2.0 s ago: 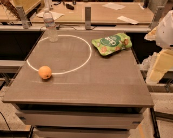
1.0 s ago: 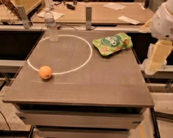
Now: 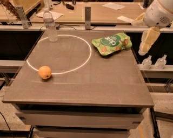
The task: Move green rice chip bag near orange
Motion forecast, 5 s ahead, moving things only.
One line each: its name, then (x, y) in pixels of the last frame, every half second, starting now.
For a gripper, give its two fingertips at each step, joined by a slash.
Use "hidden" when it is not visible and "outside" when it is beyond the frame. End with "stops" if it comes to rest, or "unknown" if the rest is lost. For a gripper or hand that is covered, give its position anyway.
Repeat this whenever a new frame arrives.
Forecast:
robot gripper with yellow fingers: (141, 54)/(132, 24) (135, 52)/(130, 24) (130, 50)/(128, 24) (125, 50)/(126, 25) (124, 53)/(124, 27) (122, 56)/(123, 28) (121, 56)/(117, 29) (120, 56)/(113, 30) (121, 57)/(111, 33) (121, 57)/(111, 35) (120, 57)/(111, 36)

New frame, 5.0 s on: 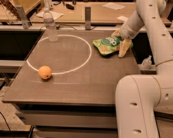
green rice chip bag: (113, 44) (114, 45) (114, 45) (116, 43) (121, 38) (122, 33) (121, 34) (111, 37) (100, 42) (89, 46) (78, 47)
robot gripper with yellow fingers: (120, 57)/(111, 36) (118, 52)/(112, 39) (117, 51)/(112, 39) (119, 50)/(114, 38) (122, 44)/(119, 33) (122, 40)/(121, 27) (121, 40)/(121, 28) (111, 43)/(113, 31) (99, 47)/(104, 35) (88, 51)/(93, 39) (77, 52)/(83, 40)

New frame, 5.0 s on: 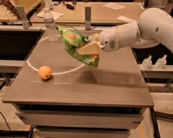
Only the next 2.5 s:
green rice chip bag: (78, 47) (72, 49) (65, 50) (60, 53) (58, 56) (56, 58)
robot gripper with yellow fingers: (77, 52)/(83, 40) (71, 53)/(76, 42) (64, 54)/(70, 44) (59, 56)/(64, 46) (57, 59)/(62, 49) (55, 61)/(60, 51)

